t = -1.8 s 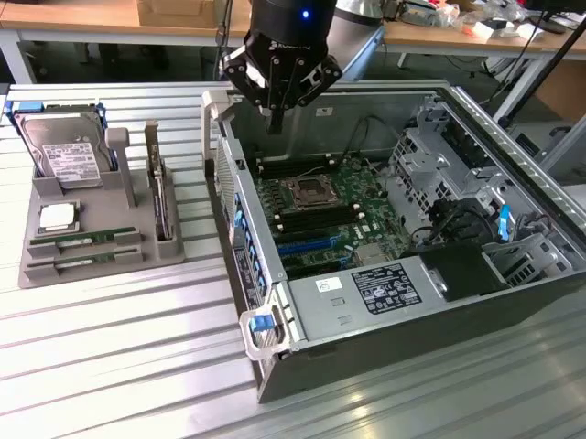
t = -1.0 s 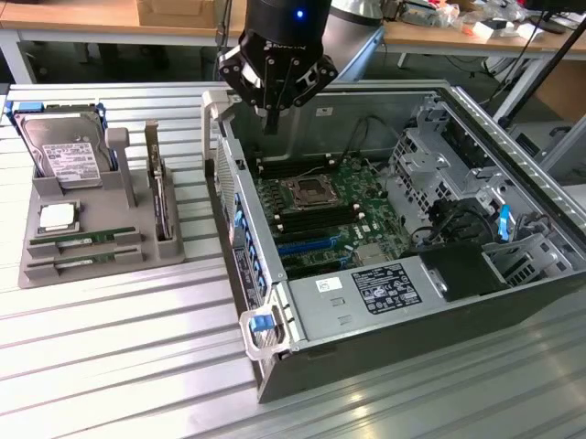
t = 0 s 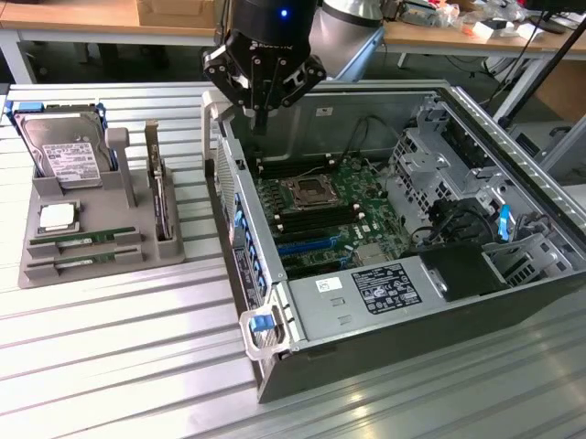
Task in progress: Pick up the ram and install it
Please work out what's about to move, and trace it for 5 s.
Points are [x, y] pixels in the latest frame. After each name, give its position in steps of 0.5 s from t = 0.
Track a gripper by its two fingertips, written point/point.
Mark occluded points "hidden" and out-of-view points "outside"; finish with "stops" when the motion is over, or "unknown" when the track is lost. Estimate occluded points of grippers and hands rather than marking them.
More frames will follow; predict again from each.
gripper: [261, 131]/[260, 131] [250, 132]/[250, 132] [246, 132]/[245, 132] [240, 132]/[239, 132] [235, 133]/[235, 133] [229, 133]/[228, 133] [223, 133]/[222, 133] [218, 134]/[218, 134] [212, 134]/[212, 134] [208, 134]/[207, 134] [205, 134]/[204, 134]

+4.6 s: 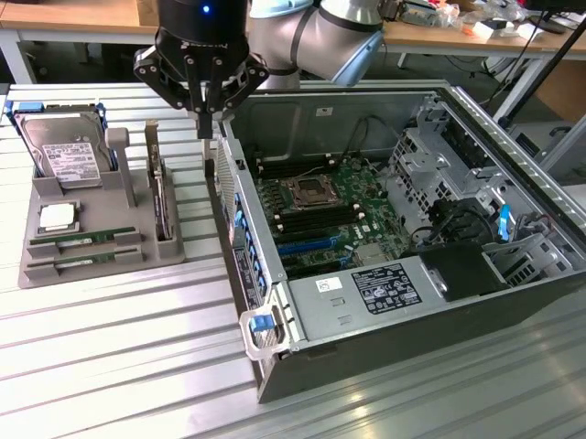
gripper: [207, 134]/[207, 134] [203, 134]/[203, 134] [200, 135]/[199, 135] [194, 135]/[194, 135] [190, 135]/[190, 135] [186, 135]/[186, 135] [183, 136]/[182, 136] [178, 136]/[178, 136] [174, 136]/[174, 136] [169, 136]/[169, 136] [165, 137]/[165, 137]

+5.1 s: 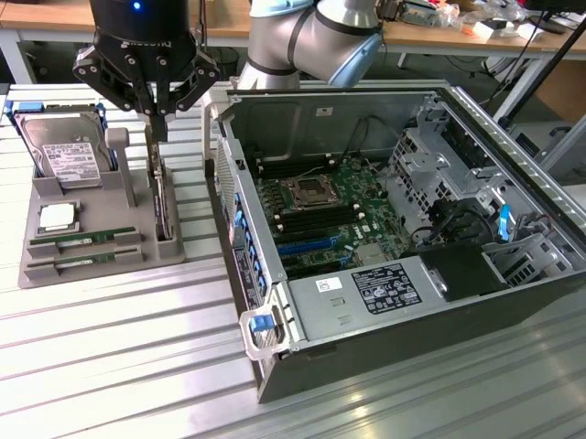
gripper: [164, 137]/[163, 137] [158, 137]/[158, 137] [152, 137]/[151, 138] [148, 138]/[147, 138] [145, 138]/[145, 138] [142, 138]/[142, 138] [139, 138]/[139, 138] [135, 139]/[134, 139] [131, 139]/[131, 139] [128, 139]/[127, 139] [124, 139]/[123, 139]

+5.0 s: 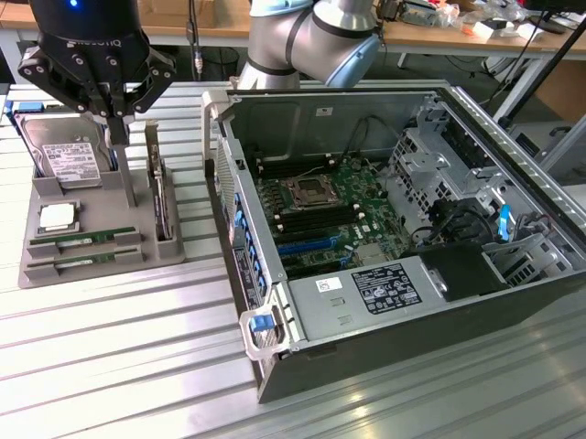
gripper: [124, 139]/[123, 139] [120, 139]/[119, 139] [113, 140]/[113, 140] [109, 140]/[108, 140] [102, 140]/[102, 140] [98, 141]/[97, 141] stops

